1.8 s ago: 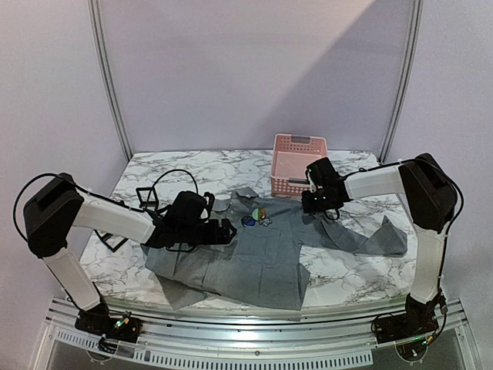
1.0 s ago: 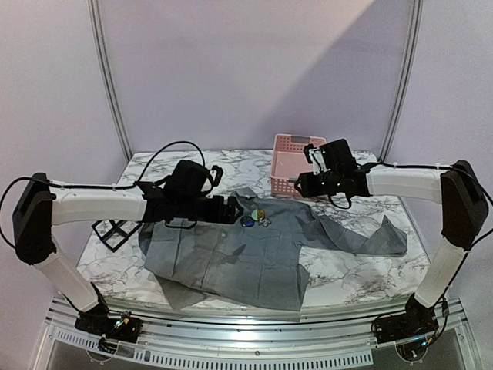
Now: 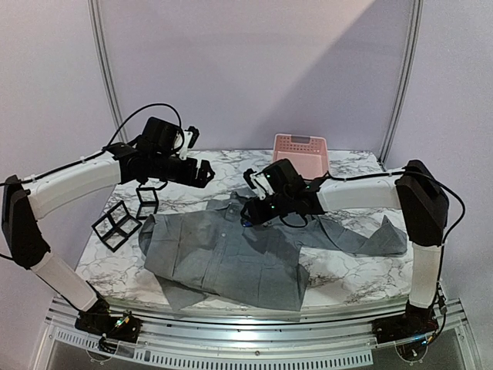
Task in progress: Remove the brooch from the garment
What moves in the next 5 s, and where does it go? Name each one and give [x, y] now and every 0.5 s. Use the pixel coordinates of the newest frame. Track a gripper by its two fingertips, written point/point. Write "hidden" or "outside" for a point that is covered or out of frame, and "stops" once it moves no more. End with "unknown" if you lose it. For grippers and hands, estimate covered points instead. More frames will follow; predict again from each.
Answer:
robot's right gripper: [241, 215]/[253, 210] [237, 223]/[249, 217] [238, 224]/[249, 218] [237, 226]/[249, 219] [242, 225]/[252, 219] [248, 223]/[249, 222] [250, 227]/[250, 227] [252, 226]/[259, 224] [241, 220]/[253, 215] [238, 224]/[252, 219] [238, 225]/[254, 219]

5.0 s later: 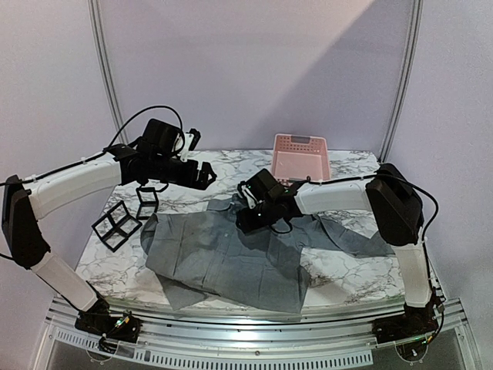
robot's left gripper: [188, 173]/[215, 178] [188, 173]/[215, 178] [188, 174]/[215, 178] [189, 174]/[215, 179] [189, 174]/[215, 179] [190, 175]/[216, 179] [201, 185]/[226, 191] [222, 215]/[244, 218] [231, 221]/[252, 222] [240, 217]/[252, 216] [248, 218]/[248, 218]
robot's right gripper: [238, 225]/[254, 219] [238, 222]/[255, 217] [240, 222]/[257, 217] [240, 225]/[256, 218] [244, 224]/[256, 219] [250, 229]/[261, 224] [255, 232]/[265, 230] [252, 234]/[261, 233] [252, 236]/[260, 234] [252, 236]/[260, 234] [251, 234]/[265, 231]

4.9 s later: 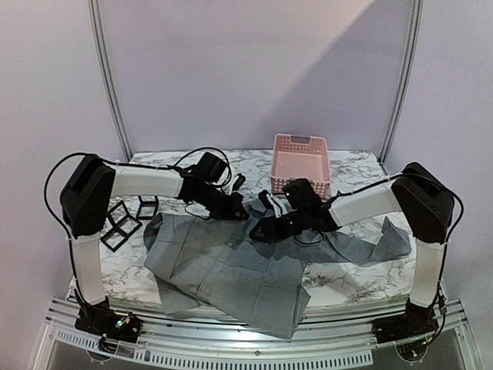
round blue brooch: [260, 230] hidden hidden hidden hidden hidden hidden [267, 217] hidden hidden [257, 206]
robot's left gripper: [248, 218]/[248, 218] [247, 221]/[247, 221] [247, 221]/[247, 221] [246, 221]/[246, 221] [246, 218]/[246, 218] [233, 211]/[248, 210] [237, 200]/[251, 203] [244, 206]/[258, 206] [250, 217]/[262, 212] [256, 217]/[265, 209] [241, 209]/[251, 205]
robot's right gripper: [251, 235]/[263, 232] [248, 228]/[266, 221] [248, 238]/[264, 229] [251, 237]/[260, 230] [257, 227]/[258, 226] [260, 226]/[261, 226] [262, 223]/[262, 223] [261, 215]/[261, 215] [261, 203]/[262, 203] stops

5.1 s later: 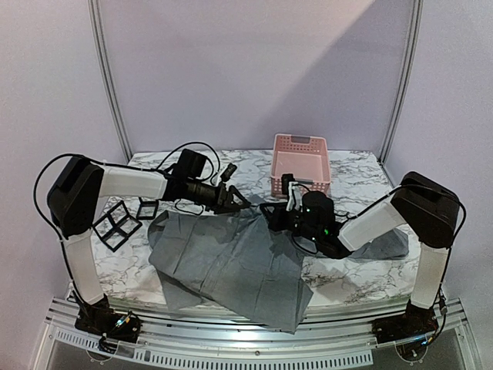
robot's left gripper: [241, 209]/[249, 206] [246, 206]/[251, 206] [250, 209]/[253, 209] [254, 212]/[255, 212] [255, 213]/[256, 213] [256, 212]/[256, 212] [256, 216]/[256, 216] stops
robot's right gripper: [261, 206]/[262, 206] [260, 205]/[260, 205] [259, 203]/[260, 203] [259, 203]/[259, 203] [259, 204]/[259, 204] [259, 203]/[260, 203] [257, 206]/[262, 205] [261, 211]/[269, 209] [262, 213]/[267, 212] [262, 216]/[265, 216] [262, 215]/[263, 215]

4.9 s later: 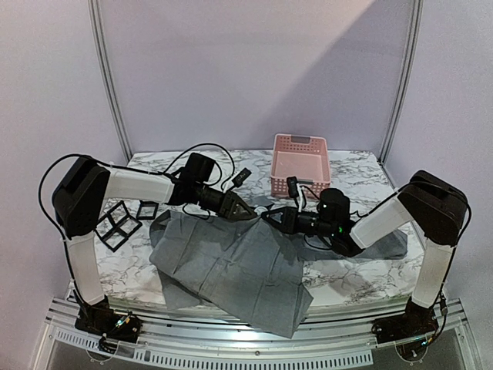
robot's left gripper: [255, 217]/[256, 217] [252, 218]/[253, 218] [248, 217]/[249, 217] [247, 218]/[248, 218] [253, 218]/[254, 218] [254, 218]/[254, 218] [254, 218]/[254, 218] [254, 219]/[254, 219] [254, 219]/[254, 219] [250, 215]/[256, 215] [229, 183]/[238, 183]
robot's right gripper: [262, 216]/[264, 216] [259, 217]/[259, 217] [255, 216]/[255, 216] [254, 216]/[255, 216] [262, 199]/[270, 199] [267, 206]/[273, 205] [265, 209]/[269, 209] [262, 212]/[265, 212] [262, 215]/[263, 215] [265, 213]/[266, 213] [271, 212]/[271, 212]

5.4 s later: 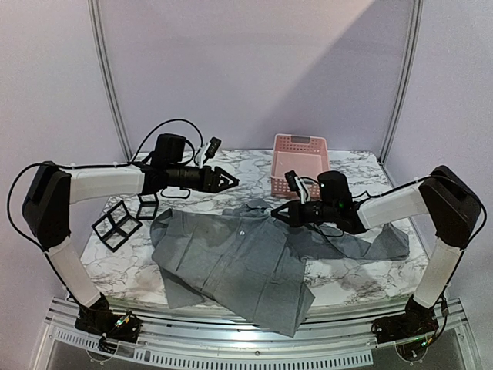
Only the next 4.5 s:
round blue brooch: [270, 212] [273, 214] [282, 211] [270, 188] [257, 163] [252, 159] [248, 163] stops
robot's left gripper: [228, 182]/[237, 183] [228, 182]/[237, 182] [225, 179]/[234, 179] [230, 170]/[237, 172] [234, 161]/[236, 163] [240, 165]/[240, 166] [241, 168]/[242, 168] [242, 168]/[242, 168] [245, 171]/[245, 171] [245, 171]/[245, 171]
robot's right gripper: [273, 213]/[273, 213] [275, 215]/[276, 215] [285, 210]/[286, 209] [274, 191]/[275, 191] [259, 156]/[259, 156] [256, 160]/[256, 160] [252, 163]/[252, 163] stops

